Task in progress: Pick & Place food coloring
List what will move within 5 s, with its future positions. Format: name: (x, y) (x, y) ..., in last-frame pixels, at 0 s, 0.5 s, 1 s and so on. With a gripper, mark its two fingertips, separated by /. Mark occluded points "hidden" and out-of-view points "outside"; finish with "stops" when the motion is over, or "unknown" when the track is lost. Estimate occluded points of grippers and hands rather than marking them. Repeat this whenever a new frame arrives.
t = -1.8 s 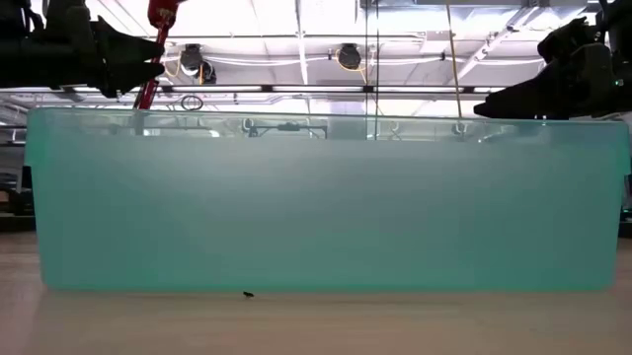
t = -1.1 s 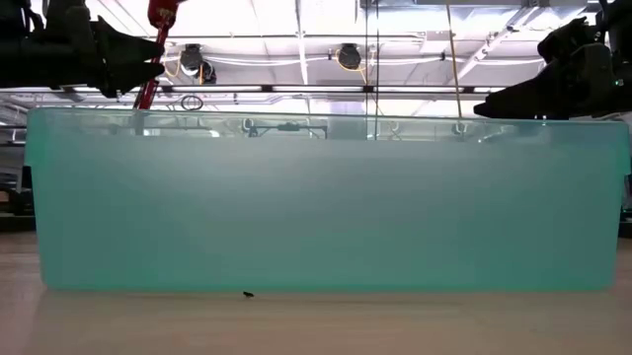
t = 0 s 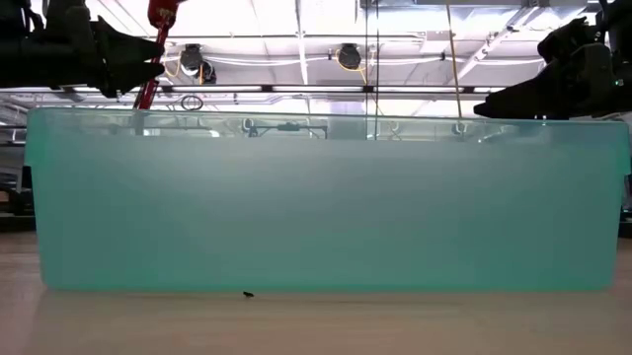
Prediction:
robot's right gripper: (483, 96)/(475, 102) (483, 96)/(475, 102) (483, 96)/(475, 102) (483, 96)/(475, 102) (483, 96)/(475, 102) (483, 96)/(475, 102) (483, 96)/(475, 102) (482, 64)/(474, 82) (444, 25)/(451, 35) (453, 100)/(463, 108) (465, 121)/(477, 125)

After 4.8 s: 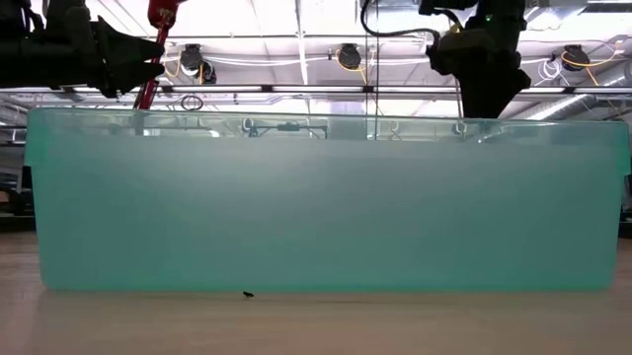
robot's right gripper: (463, 117)/(475, 122) (483, 138)/(494, 141) (496, 171)/(506, 171) (512, 150)/(520, 163) (363, 43)/(366, 68) (351, 141)/(356, 144) (368, 183)/(373, 182) (376, 204)/(381, 201) (380, 210)/(384, 207) stops

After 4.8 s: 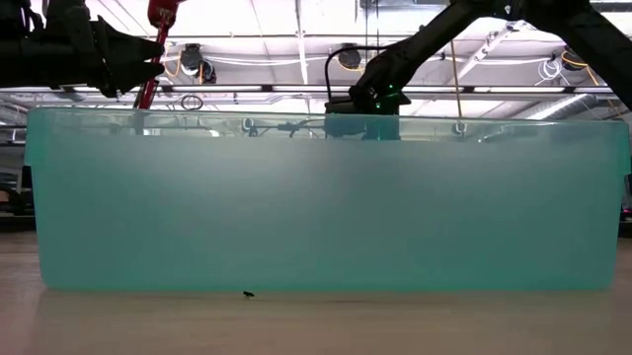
robot's right gripper: (379, 210)/(383, 207) (381, 209)/(383, 208) (376, 179)/(376, 179) (358, 68)/(357, 68) (307, 63)/(306, 66) (340, 198)/(337, 196) (357, 223)/(352, 219) (348, 111)/(346, 114) (385, 89)/(393, 87) (367, 167)/(372, 166) (367, 194)/(372, 191)

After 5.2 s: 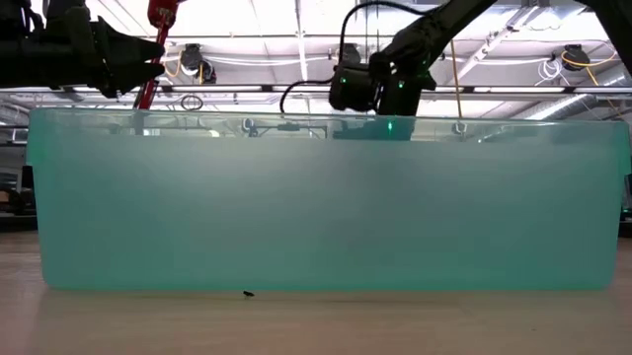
dark food coloring bottle: hidden hidden hidden hidden (319, 47) (336, 101) (382, 231) (407, 248) stops
robot's right gripper: (366, 204)/(371, 201) (367, 210)/(372, 207) (368, 210)/(371, 208) (366, 199)/(367, 199) (319, 43)/(319, 45) (334, 102)/(331, 103) (381, 212)/(376, 210) (403, 225)/(385, 219) (395, 92)/(386, 100) (394, 88)/(398, 87) (406, 179)/(414, 176)

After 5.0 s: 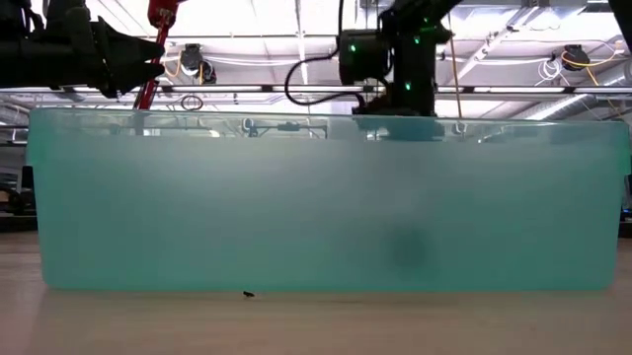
dark food coloring bottle: hidden hidden hidden hidden hidden hidden (343, 87) (321, 180) (311, 223) (300, 243) (300, 247)
robot's right gripper: (406, 179)/(414, 176) (405, 208)/(413, 204) (413, 218)/(419, 214) (410, 218)/(414, 216) (401, 205)/(402, 205) (369, 96)/(369, 100) (316, 66)/(315, 71) (311, 206)/(309, 203) (313, 213)/(310, 210) (300, 196)/(293, 190) (370, 93)/(371, 94)

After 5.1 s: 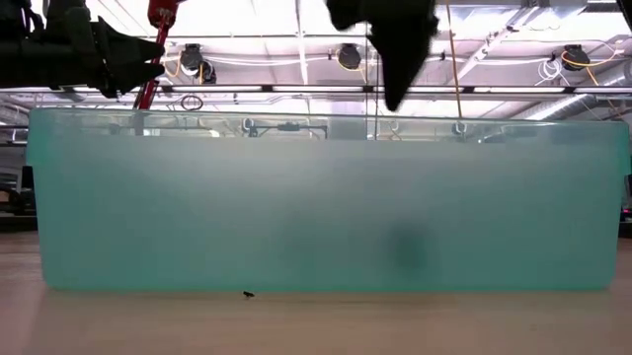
dark food coloring bottle: hidden hidden hidden hidden hidden (348, 74) (358, 165) (362, 231) (344, 244) stops
robot's right gripper: (391, 106)/(394, 106) (415, 171)/(421, 172) (427, 196)/(430, 194) (425, 215)/(426, 211) (410, 193)/(410, 192) (334, 27)/(334, 31) (367, 158)/(359, 157) (359, 219)/(352, 216) (359, 213)/(339, 206) (338, 89)/(330, 90) (349, 149)/(346, 144)

